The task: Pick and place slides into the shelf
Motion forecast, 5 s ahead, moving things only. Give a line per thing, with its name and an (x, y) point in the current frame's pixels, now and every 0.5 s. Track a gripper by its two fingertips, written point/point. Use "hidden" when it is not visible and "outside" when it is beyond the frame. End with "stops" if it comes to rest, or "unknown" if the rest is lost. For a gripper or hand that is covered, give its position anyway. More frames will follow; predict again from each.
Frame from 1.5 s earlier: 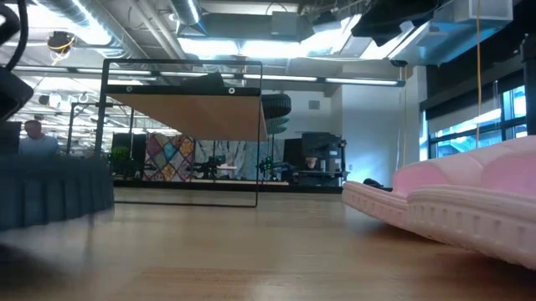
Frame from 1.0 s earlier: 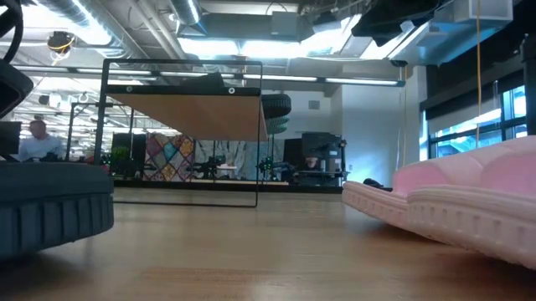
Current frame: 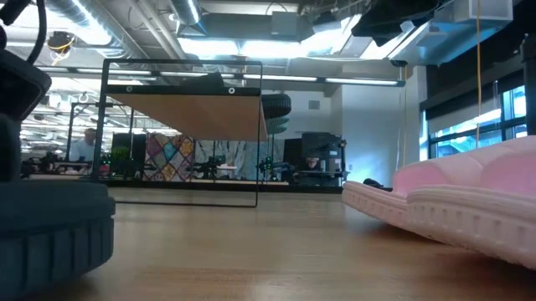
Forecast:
black slide sandal: (42, 227) hidden hidden hidden (178, 3) (191, 23) (199, 47) (204, 57) (208, 60) (213, 53) (216, 66)
robot's left gripper: outside outside outside outside outside (153, 7)/(153, 7) (167, 28)/(167, 28) (173, 40)/(173, 40) (178, 28)/(178, 28) (181, 29)/(181, 29) (185, 44)/(185, 40)
robot's right gripper: (364, 24)/(355, 32) (364, 24)/(355, 32) (363, 23)/(354, 31) (360, 18)/(351, 27) stops

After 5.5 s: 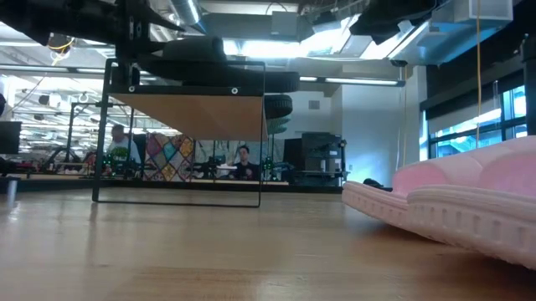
robot's left gripper: (184, 45)/(185, 33) (179, 43)/(181, 18) (178, 40)/(179, 16) (176, 50)/(178, 26) (175, 52)/(178, 29) (175, 50)/(177, 26) (183, 41)/(185, 18) (182, 40)/(183, 16) (182, 42)/(184, 19) (178, 51)/(183, 30) (161, 55)/(169, 35)
robot's right gripper: (361, 22)/(352, 30) (362, 24)/(353, 32) (362, 25)/(354, 33) (363, 25)/(354, 33) (364, 26)/(355, 35) (364, 27)/(355, 35) (364, 27)/(355, 36) (369, 34)/(360, 42) (369, 35)/(360, 43) (372, 39)/(362, 47) (372, 39)/(363, 46)

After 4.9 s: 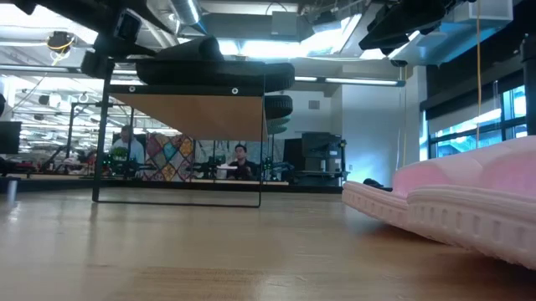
robot's left gripper: (165, 56)/(173, 36) (166, 11)/outside (162, 31)/(164, 18) (159, 37)/(161, 24) (160, 35)/(161, 24) (160, 35)/(161, 25) (160, 35)/(161, 25) (158, 38)/(159, 28) stops
robot's right gripper: (372, 38)/(363, 46) outside outside (199, 27)/(201, 27) (197, 40)/(200, 40) (200, 43)/(202, 44) (196, 30)/(199, 32) (221, 32)/(222, 34) (273, 13)/(273, 14) (281, 52)/(280, 52) (285, 49)/(283, 52)

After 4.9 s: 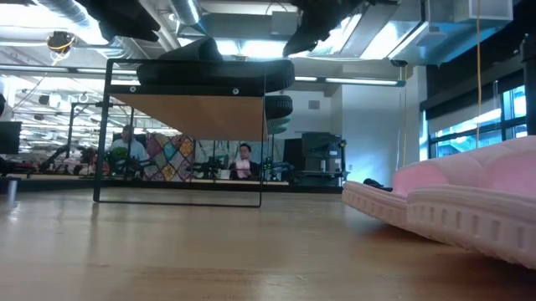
robot's right gripper: (285, 51)/(283, 54) (282, 32)/(278, 36) (273, 35)/(266, 40) (273, 44)/(268, 47) (291, 34)/(292, 44) (294, 14)/(295, 27) (294, 5)/(295, 20) (301, 39)/(308, 52) (291, 29)/(300, 49) (285, 20)/(302, 52) (274, 49)/(290, 83)

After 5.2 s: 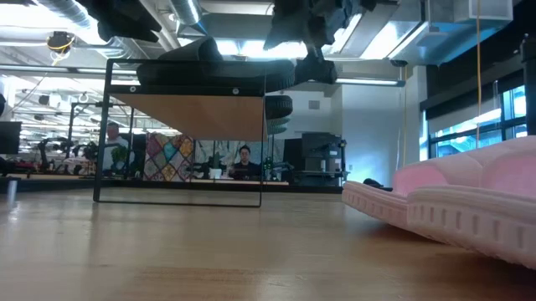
black slide sandal: (214, 68) (214, 68) (212, 67) (214, 57) (217, 48) (215, 47) (213, 57) (214, 63) stops
robot's left gripper: (158, 40)/(160, 32) (158, 40)/(160, 32) (158, 40)/(160, 32) (158, 41)/(160, 32) (158, 41)/(160, 32) (158, 40)/(160, 32) (158, 41)/(161, 32) (158, 41)/(161, 33) (165, 37)/(166, 26) (197, 27)/(194, 13) (204, 49)/(201, 34)
robot's right gripper: (267, 50)/(283, 85) (274, 59)/(287, 90) (279, 74)/(282, 81) (282, 55)/(284, 63) (293, 42)/(295, 51) (287, 54)/(288, 63) (280, 69)/(281, 78) (283, 74)/(285, 82) (286, 78)/(288, 86) stops

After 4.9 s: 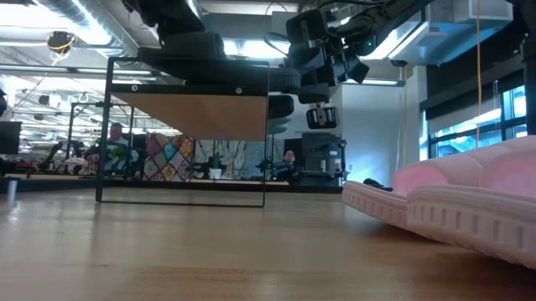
robot's left gripper: (206, 47)/(202, 33) (197, 57)/(195, 42) (190, 72)/(188, 56) (187, 83)/(187, 69) (184, 91)/(185, 77) (181, 93)/(183, 77) (180, 93)/(182, 78) (180, 92)/(182, 76) (179, 85)/(181, 66) (179, 75)/(181, 54) (179, 73)/(182, 52)
robot's right gripper: (285, 77)/(287, 86) (285, 77)/(286, 86) (284, 80)/(286, 89) (284, 80)/(286, 89) (285, 81)/(287, 90) (283, 73)/(285, 83) (283, 54)/(287, 86) (284, 54)/(290, 89) (275, 28)/(272, 52) (267, 54)/(262, 71) (252, 66)/(252, 79)

